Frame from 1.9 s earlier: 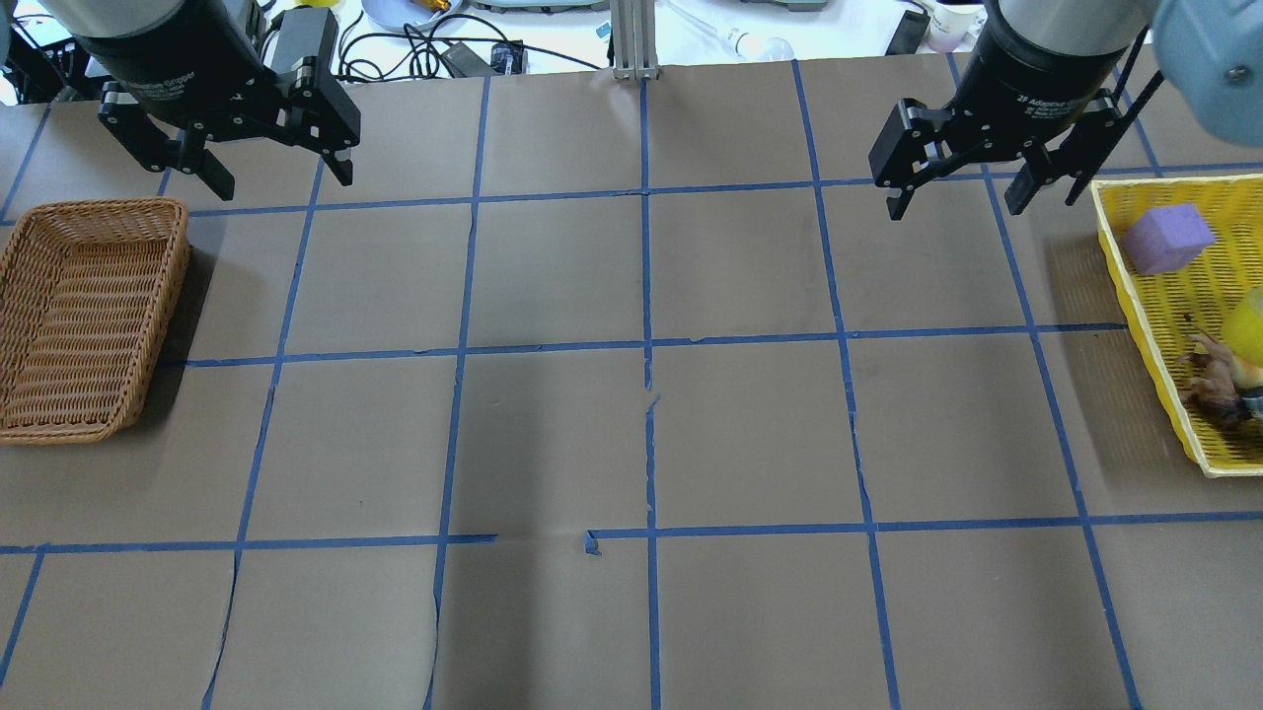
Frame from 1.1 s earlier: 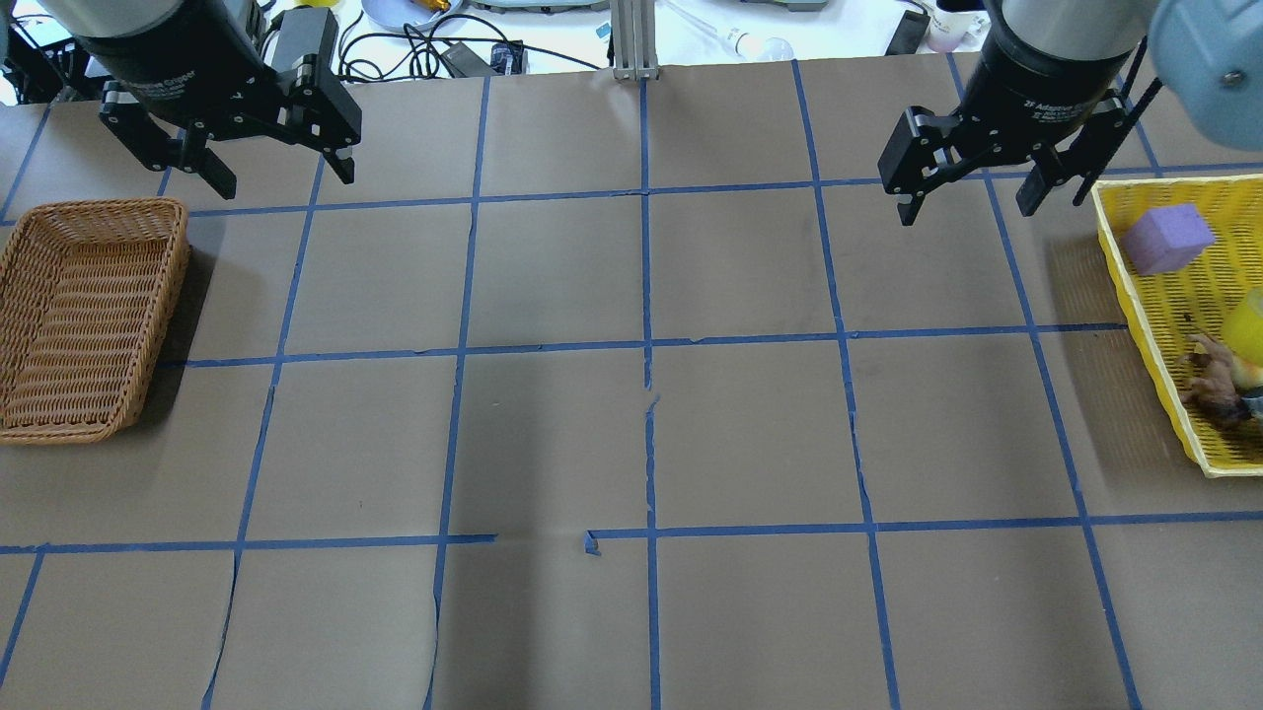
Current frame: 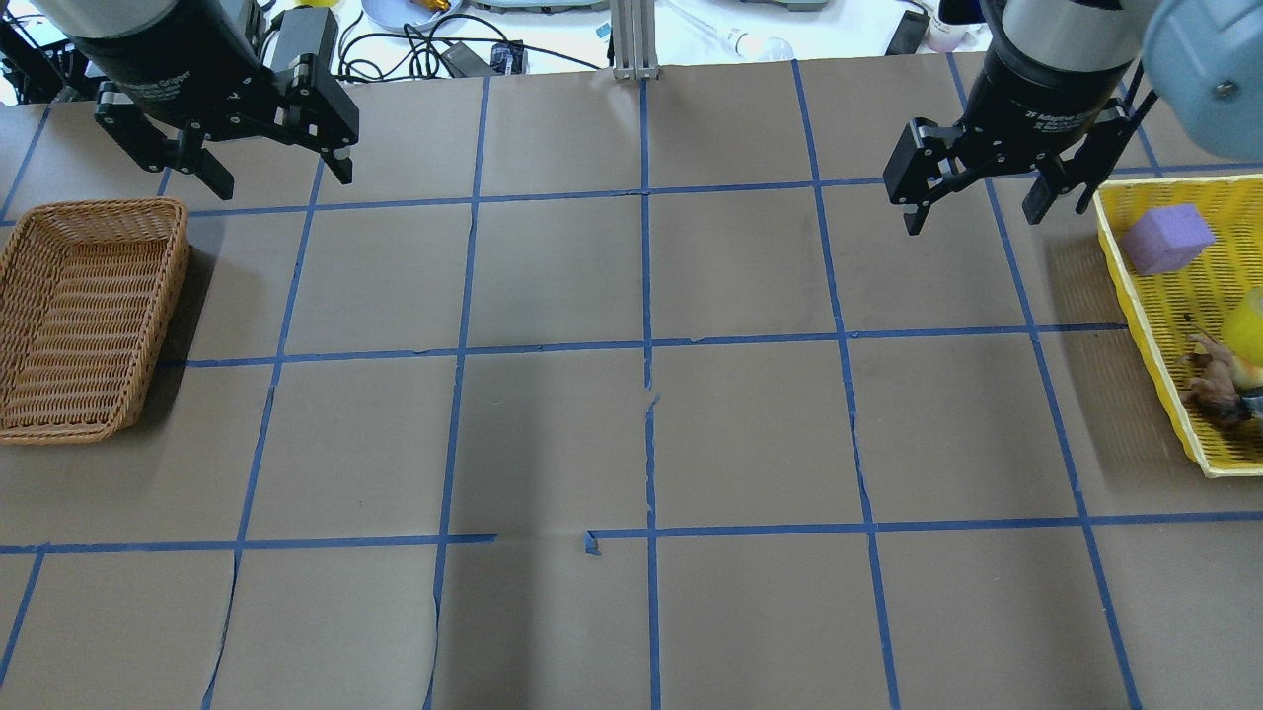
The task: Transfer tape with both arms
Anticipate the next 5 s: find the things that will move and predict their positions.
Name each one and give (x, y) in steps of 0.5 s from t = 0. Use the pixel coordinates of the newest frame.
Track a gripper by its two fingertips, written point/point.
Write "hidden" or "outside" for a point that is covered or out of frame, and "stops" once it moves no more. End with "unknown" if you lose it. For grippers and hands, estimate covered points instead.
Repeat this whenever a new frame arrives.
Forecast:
yellow tape roll: (1261, 329) (1261, 329) (1261, 329) (1261, 329) (1261, 329) (1261, 329) (1261, 329) (1261, 329) hidden (1133, 181) (901, 201)
robot's right gripper: (915, 226)/(1026, 216) (924, 231)/(1035, 219) (998, 211)/(1105, 192) (1212, 240)/outside outside outside (1253, 332)/outside outside outside (1137, 189)/(1158, 183) (833, 188)/(851, 187)

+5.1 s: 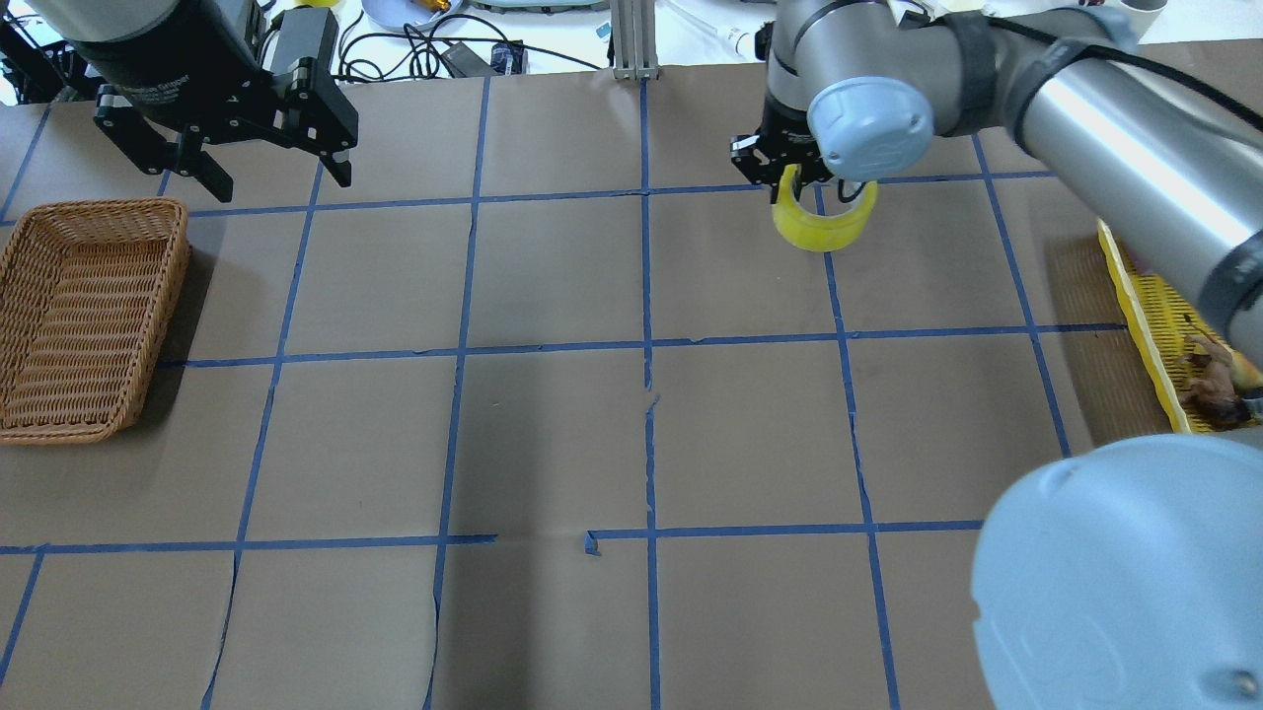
yellow tape roll: (823, 207) (734, 227) (668, 243) (648, 250) (647, 250) (647, 250) (647, 250) (647, 250) (608, 243) (528, 229) (449, 215)
robot's left gripper: (234, 193)/(344, 178) (234, 195)/(343, 180) (235, 198)/(343, 183) (232, 197)/(340, 181) (253, 205)/(352, 187) (347, 200)/(435, 185) (487, 218)/(561, 201) (552, 246)/(617, 235) (585, 260)/(630, 253) (592, 243)/(608, 241) (466, 209)/(482, 207)
robot's right gripper: (780, 196)/(797, 196) (666, 216)/(682, 219) (629, 226)/(644, 230) (614, 236)/(628, 240) (603, 220)/(643, 229) (686, 164)/(766, 166) (860, 165)/(961, 159) (872, 206)/(978, 197) (868, 223)/(971, 216) stops

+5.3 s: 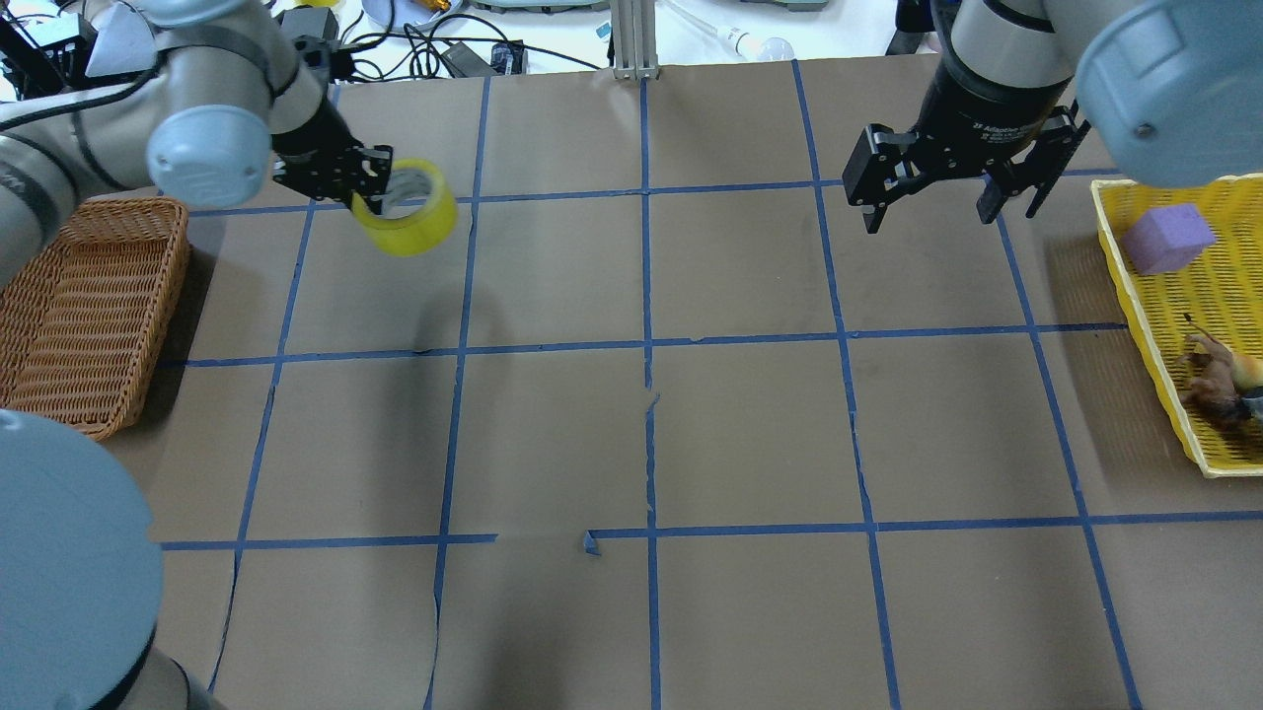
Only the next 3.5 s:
yellow tape roll: (405, 207) (253, 244) (101, 282) (84, 304) (97, 316) stops
robot's left gripper: (359, 210)/(375, 208) (150, 231)/(166, 232) (27, 276)/(41, 279) (49, 288)/(63, 291) (40, 263)/(91, 272) (189, 170)/(256, 177) (297, 168)/(391, 160) (264, 208)/(371, 197)
robot's right gripper: (874, 225)/(979, 216) (875, 228)/(980, 219) (876, 237)/(981, 227) (875, 240)/(980, 231) (875, 241)/(980, 232) (876, 242)/(981, 233) (876, 253)/(981, 243) (876, 256)/(980, 244)

